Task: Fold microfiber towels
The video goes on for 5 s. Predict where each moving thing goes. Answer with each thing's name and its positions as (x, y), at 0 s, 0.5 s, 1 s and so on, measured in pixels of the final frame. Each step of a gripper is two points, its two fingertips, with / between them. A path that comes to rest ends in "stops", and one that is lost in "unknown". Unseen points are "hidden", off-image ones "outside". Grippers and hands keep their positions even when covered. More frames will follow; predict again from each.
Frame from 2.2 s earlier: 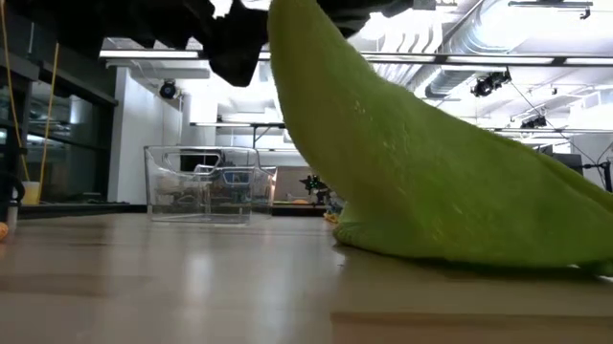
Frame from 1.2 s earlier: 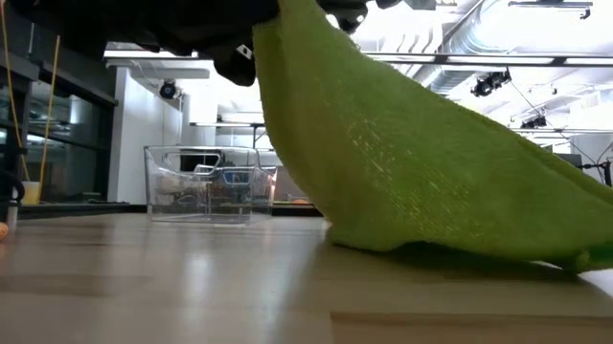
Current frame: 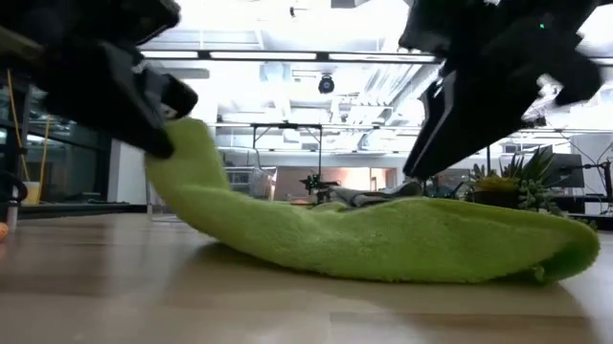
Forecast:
green microfiber towel: (364, 227) (330, 224) (330, 224) (322, 214) (313, 193) (306, 191) (304, 190) (302, 189) (302, 189) (298, 195) (295, 199)
robot's left gripper: (175, 129)/(174, 129) (199, 123)/(199, 123) (205, 122)/(205, 122) (212, 118)/(212, 118) (210, 58)/(210, 58) (207, 61)/(207, 61) (207, 60)/(207, 60) (205, 60)/(205, 60) (205, 60)/(205, 60) (189, 70)/(189, 70) (189, 76)/(188, 76)
robot's right gripper: (418, 176)/(410, 174) (490, 100)/(468, 132) outside/(552, 262) (506, 266)/(505, 265) (537, 179)/(537, 179) (457, 181)/(457, 181) (456, 252)/(456, 252) (520, 178)/(520, 178) (527, 208)/(526, 207) (516, 179)/(506, 190) (487, 215)/(477, 219)

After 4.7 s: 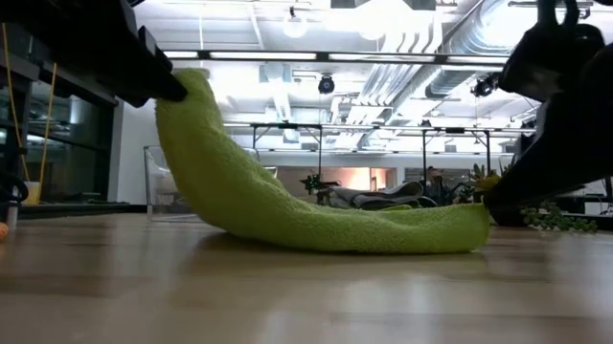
green microfiber towel: (295, 199) (295, 199) (295, 201) (335, 193) (349, 205) (354, 210) (354, 211) (354, 212) (352, 211) (337, 191) (326, 157)
robot's left gripper: (187, 75)/(187, 75) (189, 76)/(189, 76) (185, 81)/(185, 81) (172, 188)/(161, 189) (131, 183)/(79, 175) (201, 163)/(186, 150) (181, 200)/(174, 176) (167, 177)/(160, 137) (173, 178)/(166, 142) (152, 152)/(151, 150) (193, 75)/(193, 75)
robot's right gripper: (486, 203)/(481, 209) (474, 209)/(468, 212) (474, 203)/(473, 203) (482, 99)/(482, 99) (529, 109)/(529, 109) (530, 115)/(529, 115) (532, 126)/(532, 126) (535, 128)/(535, 128) (535, 128)/(535, 128) (527, 129)/(527, 129) (455, 50)/(455, 50)

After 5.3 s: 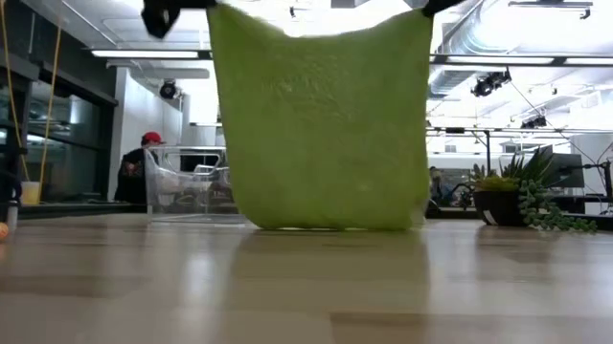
green microfiber towel: (324, 124) (321, 91) (339, 123) (354, 167) (355, 187) (359, 201) (357, 214) (354, 222) (352, 228) (352, 232) (352, 234)
robot's left gripper: outside outside (200, 6)/(200, 6) (112, 110)/(112, 110) (83, 83)/(83, 83) (200, 134)/(200, 134) (208, 143)/(208, 143) (209, 141)/(209, 142) (217, 135)/(219, 140) (228, 52)/(230, 45) outside
robot's right gripper: (425, 14)/(425, 14) outside outside (584, 58)/(584, 58) outside (513, 152)/(513, 152) (509, 173)/(509, 173) (506, 175)/(506, 175) (490, 174)/(495, 172) (506, 137)/(513, 139) (444, 108)/(446, 120)

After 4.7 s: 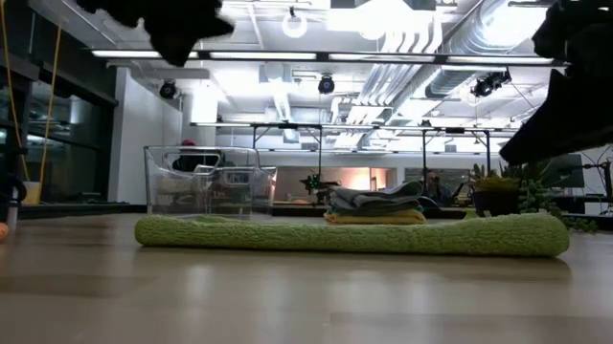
green microfiber towel: (352, 234) (352, 234) (352, 234) (352, 234) (352, 234) (352, 234) (373, 234) (449, 234) (557, 226) (542, 200) (532, 200)
robot's left gripper: (236, 11)/outside outside outside outside outside outside outside outside outside outside outside
robot's right gripper: (502, 154)/(508, 160) (407, 90)/(412, 102) (370, 48)/(377, 76) (490, 152)/(507, 156) (488, 213)/(507, 212) (480, 230)/(506, 242) (480, 230)/(492, 235) (569, 225)/(569, 225) outside (493, 118)/(493, 118) (469, 159)/(469, 159)

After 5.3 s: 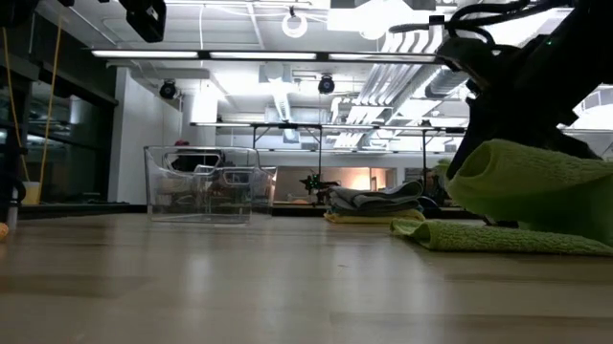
green microfiber towel: (527, 204) (522, 209) (519, 216) (519, 219) (519, 219) (519, 223) (518, 229) stops
robot's right gripper: (451, 178)/(451, 178) (436, 184)/(436, 184) (421, 174)/(432, 184) (439, 99)/(455, 125) (524, 129)/(524, 130) (552, 194)/(552, 194) (579, 239)/(579, 239) (532, 129)/(532, 129) (611, 195)/outside (545, 215)/(588, 233) (544, 230)/(593, 245)

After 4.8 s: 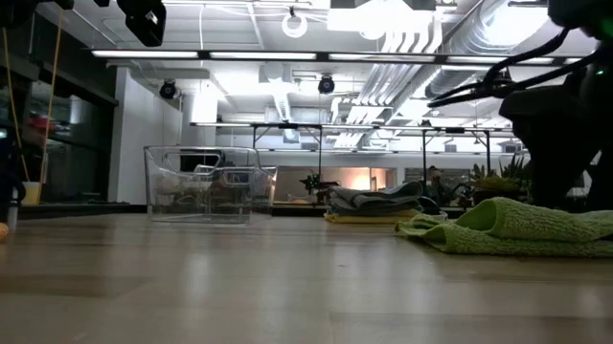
green microfiber towel: (519, 229) (519, 229) (521, 229) (487, 220) (453, 210) (420, 200) (387, 190) (374, 187) stops
robot's right gripper: (540, 217)/(587, 233) (544, 239)/(596, 253) (548, 241)/(575, 248) (530, 234)/(531, 234) (411, 154)/(410, 154) (388, 153)/(388, 153) (366, 171)/(366, 171) (370, 186)/(369, 185) (363, 157)/(362, 149) (370, 134)/(373, 136) (371, 33)/(368, 49)

